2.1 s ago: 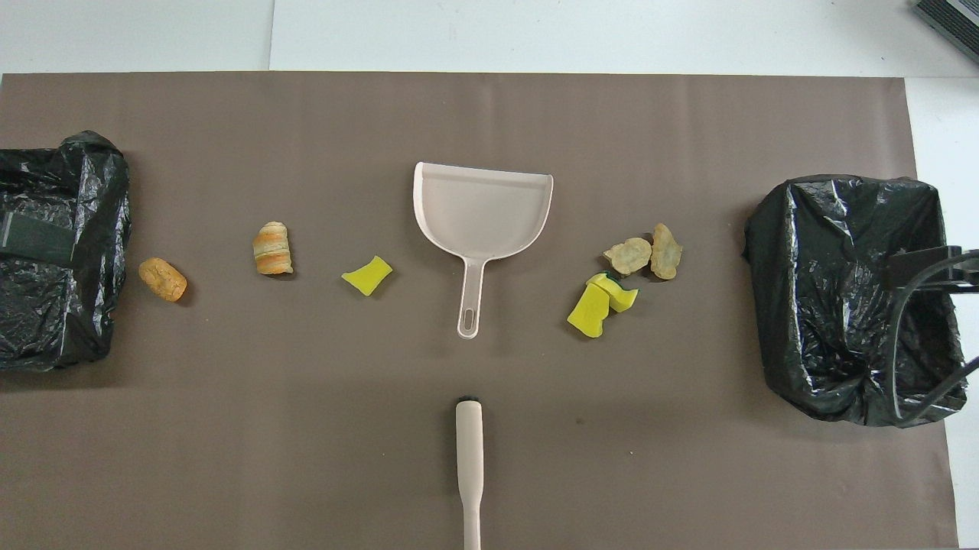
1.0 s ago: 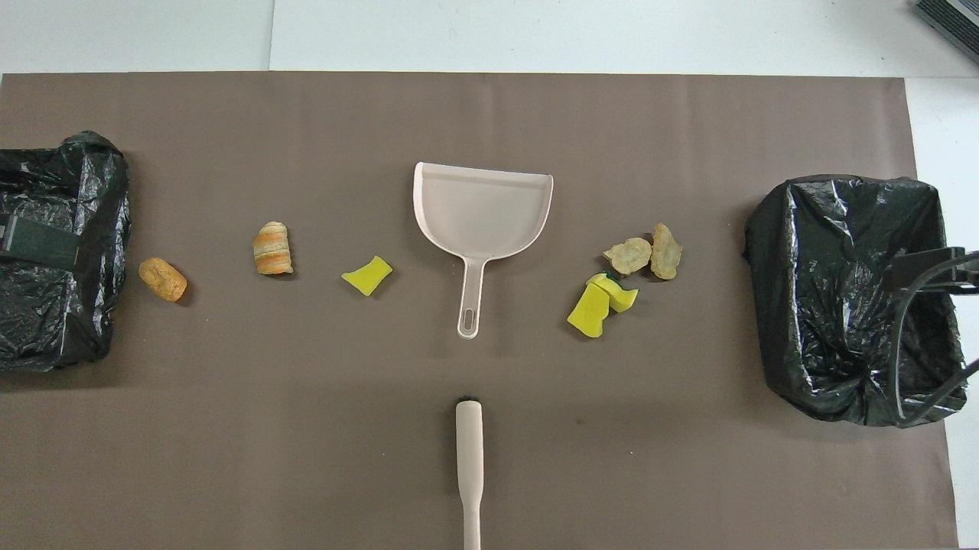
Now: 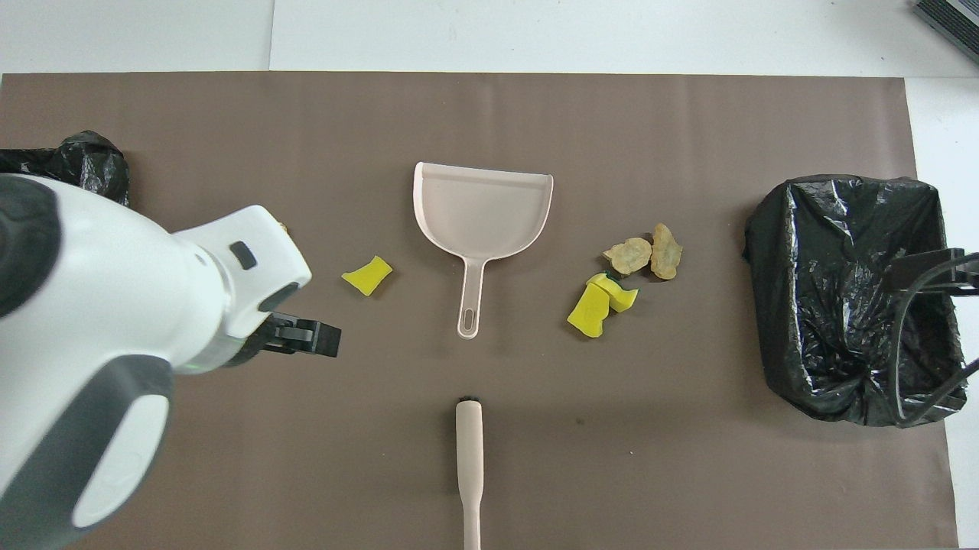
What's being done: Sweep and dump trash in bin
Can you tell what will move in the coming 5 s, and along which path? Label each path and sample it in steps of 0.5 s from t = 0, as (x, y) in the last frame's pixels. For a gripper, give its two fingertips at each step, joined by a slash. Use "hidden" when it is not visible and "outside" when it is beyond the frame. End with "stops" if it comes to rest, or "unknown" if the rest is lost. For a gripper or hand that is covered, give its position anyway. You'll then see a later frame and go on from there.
beige hand brush: (470, 480) (470, 480) (470, 480) (470, 480) (470, 480) (471, 480) (449, 462) (378, 416) (322, 377) (197, 310) (124, 297)
robot's left gripper: (320, 342)/(240, 330) (433, 429)/(360, 417) (481, 491)/(417, 482) (493, 534)/(435, 525) (493, 548)/(450, 543) outside/(459, 548) (473, 543)/(456, 542) (397, 475)/(379, 479) (250, 375)/(230, 378) (136, 336)/(116, 338) (133, 344)/(113, 346)
robot's right gripper: outside/(890, 282) outside/(890, 283) outside/(888, 294) (964, 307)/(873, 304) (896, 294)/(812, 296) (816, 279)/(741, 276) (785, 273)/(711, 266) (696, 272)/(627, 256) (617, 273)/(553, 252) (527, 293)/(468, 278) (498, 312)/(441, 303)

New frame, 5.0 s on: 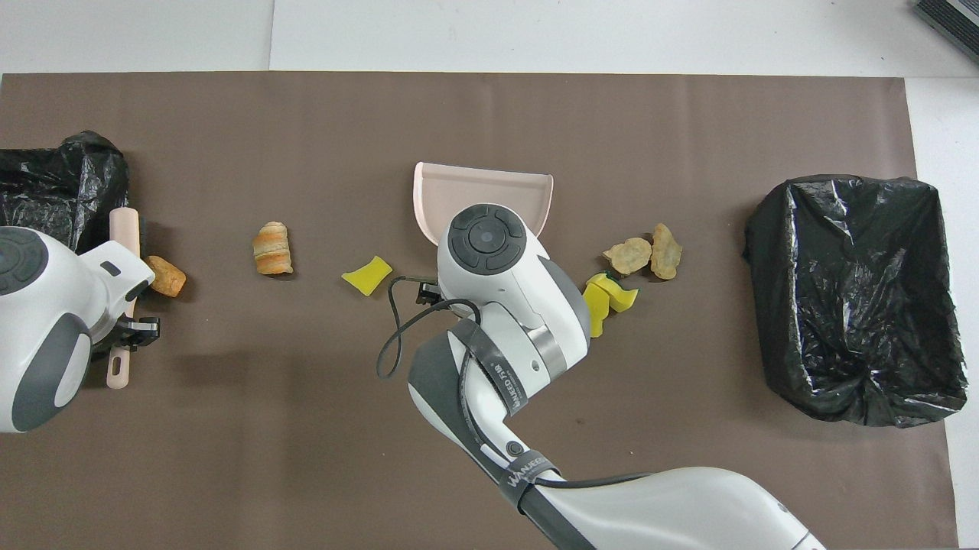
beige dustpan: (480, 229) (481, 229) (482, 229) (477, 229) (473, 216) (490, 262) (488, 300) (471, 322) stops
beige hand brush: (121, 296) (204, 298) (259, 300) (269, 304) (251, 303) (236, 291) (263, 300) (298, 317) (346, 339) (391, 364) (376, 394)
brown bread roll: (164, 277) (244, 281) (294, 291) (304, 293) (303, 295) (303, 295) (305, 296) (329, 307) (379, 331) (429, 357) (439, 362)
striped croissant piece: (272, 249) (275, 249) (307, 248) (320, 251) (320, 251) (320, 251) (323, 252) (347, 265) (396, 287) (442, 308) (454, 313)
yellow sponge piece: (367, 275) (367, 275) (367, 275) (367, 275) (367, 275) (367, 275) (368, 275) (385, 282) (432, 304) (477, 328) (489, 335)
robot's left gripper: (133, 345)/(114, 346) (222, 344)/(205, 345) (268, 347)/(251, 346) (266, 353)/(248, 351) (251, 352)/(233, 351) (235, 337)/(218, 336) (261, 345)/(245, 342) (296, 363)/(280, 360) (376, 402)/(360, 398) (412, 420)/(396, 417) (385, 449)/(367, 450)
robot's right gripper: (498, 311)/(442, 303) (497, 305)/(446, 296) (481, 303)/(462, 300) (481, 296)/(461, 296) (557, 307)/(536, 315) (589, 319)/(577, 337) (582, 317)/(576, 337) (564, 334)/(559, 354) stops

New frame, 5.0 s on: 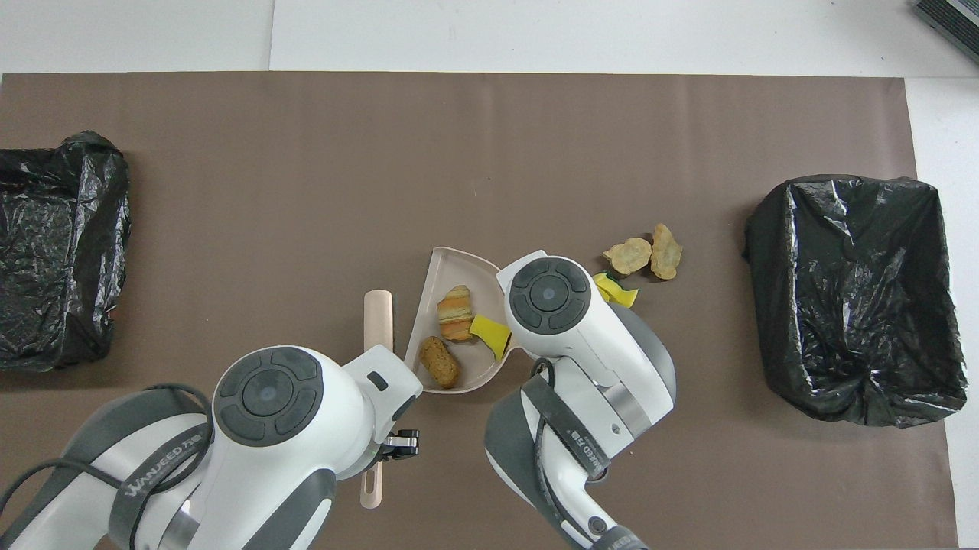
beige dustpan: (470, 324) (476, 315) (551, 232) (759, 215) (889, 245) (960, 273) (971, 288) (967, 293) (968, 286) (971, 269) (902, 219)
beige hand brush: (375, 396) (372, 405) (391, 455) (447, 492) stops
brown bread roll: (439, 362) (444, 353) (505, 265) (700, 247) (836, 281) (916, 313) (945, 334) (897, 337) (858, 335) stops
striped croissant piece: (454, 313) (461, 304) (536, 223) (732, 205) (863, 238) (938, 269) (963, 289) (909, 294) (867, 295) stops
yellow sponge piece: (489, 335) (496, 327) (572, 255) (773, 245) (908, 274) hidden hidden (903, 328) (904, 326) stops
robot's left gripper: (385, 450)/(366, 450) (371, 483)/(353, 485) (425, 533)/(407, 536) outside outside outside (484, 533)/(435, 538) (434, 428)/(366, 425) (277, 323)/(198, 317) (164, 281)/(71, 273) (151, 259)/(58, 249)
robot's right gripper: (561, 337)/(556, 356) (581, 312)/(572, 331) (701, 274)/(688, 294) (882, 272)/(868, 292) outside outside outside outside outside outside (905, 292)/(879, 304)

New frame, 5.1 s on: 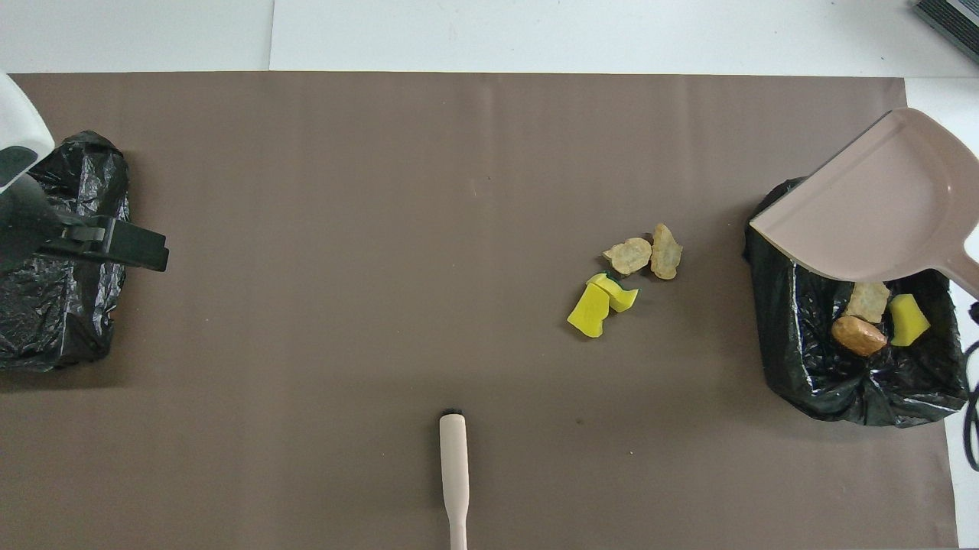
beige dustpan: (887, 208) (716, 205) (494, 243) (459, 241) (447, 240) stops
robot's left gripper: (150, 259)/(56, 249) (137, 273)/(43, 262) (134, 281)/(39, 270) (137, 282)/(42, 270) (135, 282)/(42, 268) (141, 279)/(50, 256) (254, 248)/(172, 237) (419, 252)/(353, 250) (469, 284)/(412, 281) (470, 292)/(414, 289) (464, 295)/(425, 292)
robot's right gripper: (861, 295)/(835, 304) (631, 300)/(609, 301) (483, 323)/(463, 321) (452, 313)/(432, 311) (456, 318)/(435, 319) (492, 326)/(430, 327) (509, 440)/(438, 445) outside outside outside outside

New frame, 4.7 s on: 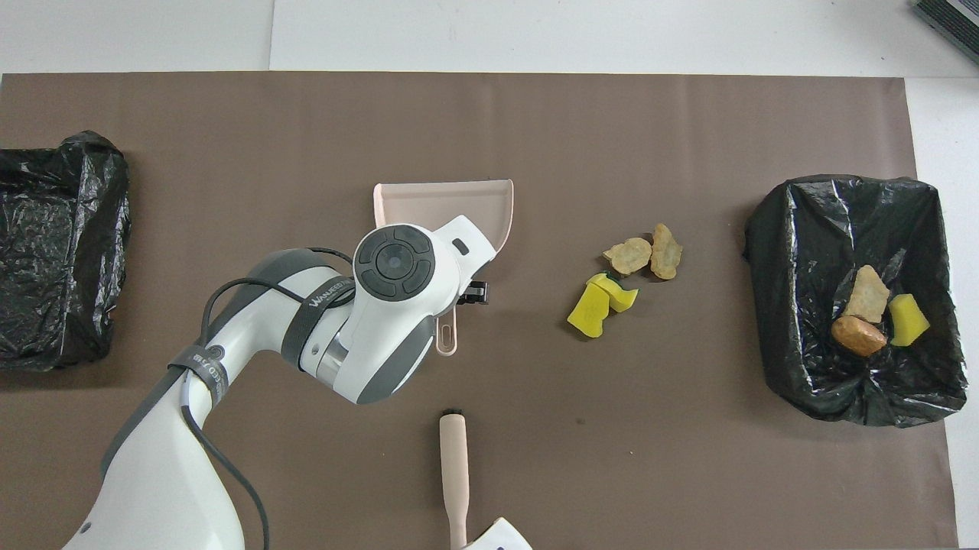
beige dustpan: (444, 244) (446, 246) (434, 248) (430, 262) (437, 291) (457, 320) (462, 333) (457, 346) (452, 359) (450, 361) (444, 351)
beige hand brush: (454, 492) (469, 485) (495, 471) (559, 437) (666, 349) (730, 287) (731, 284) (671, 320) (606, 358) (573, 384) (617, 358)
yellow sponge piece: (589, 310) (589, 310) (589, 310) (589, 310) (589, 310) (589, 310) (589, 310) (566, 335) (541, 362) (515, 389) (498, 390)
yellow-green sponge piece: (613, 292) (613, 292) (613, 292) (613, 292) (613, 292) (613, 292) (613, 292) (570, 314) (523, 338) (479, 359) (449, 356)
tan nugget: (629, 255) (629, 255) (629, 255) (629, 255) (629, 255) (629, 255) (629, 255) (585, 266) (538, 278) (529, 285) (529, 289)
tan nugget: (665, 252) (665, 252) (665, 252) (665, 252) (665, 252) (665, 252) (665, 252) (611, 283) (551, 317) (506, 345) (481, 348)
robot's left gripper: (468, 294)/(417, 290) (455, 298)/(434, 296) (425, 304)/(406, 299) (379, 317)/(364, 303) (378, 329)/(371, 309) (400, 352)/(394, 332) (400, 368)/(393, 348) (391, 395)/(385, 376) (390, 397)/(384, 377) (389, 395)/(383, 376) (384, 385)/(378, 365)
robot's right gripper: outside outside (498, 547)/(479, 545) (605, 508)/(584, 509) (716, 398)/(698, 404) (767, 342)/(749, 348) (758, 340)/(741, 345) (689, 384)/(673, 388) (639, 412)/(625, 419) (596, 443)/(583, 450) (663, 418)/(649, 425)

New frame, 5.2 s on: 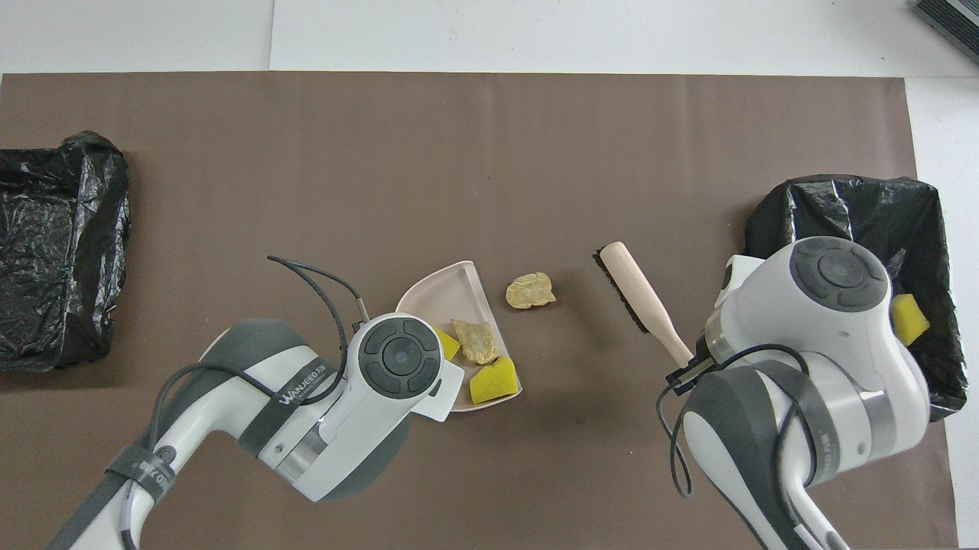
beige dustpan: (439, 342) (430, 335) (429, 330) (429, 321) (431, 313) (431, 312) (430, 316) (428, 319) (425, 321) (381, 305) (333, 283)
beige hand brush: (664, 325) (632, 304) (570, 353) (563, 379) (600, 375) (644, 351) (594, 353) (530, 382) (518, 401) (545, 419) (558, 435)
yellow sponge piece: (493, 380) (485, 371) (475, 368) (458, 362) (448, 357) (445, 356) (444, 360) (435, 362) (423, 361) (374, 342) (320, 319)
yellow-green sponge piece: (439, 347) (430, 338) (423, 333) (415, 323) (416, 313) (416, 312) (415, 316) (412, 315) (409, 311) (365, 293) (317, 270)
tan nugget: (529, 290) (525, 294) (502, 308) (490, 318) (513, 315) (507, 317) (501, 322) (483, 332) (460, 346) (418, 333) (370, 312)
tan nugget: (474, 341) (465, 333) (456, 323) (447, 308) (451, 300) (451, 299) (450, 303) (448, 306) (446, 308) (405, 292) (358, 269)
robot's left gripper: (379, 380)/(372, 361) (369, 373)/(361, 355) (369, 373)/(362, 354) (370, 361)/(362, 343) (369, 347)/(363, 329) (367, 343)/(362, 324) (365, 350)/(360, 331) (363, 352)/(359, 333) (361, 352)/(357, 333) (334, 337)/(331, 318) (180, 282)/(178, 260)
robot's right gripper: (700, 373)/(685, 382) (668, 330)/(655, 340) (603, 399)/(590, 407) (567, 442)/(553, 448) (627, 429)/(612, 435) (685, 406)/(668, 412) (618, 395)/(603, 402) (540, 441)/(524, 445) (530, 452)/(514, 454) (575, 482)/(556, 483) (560, 495)/(541, 494)

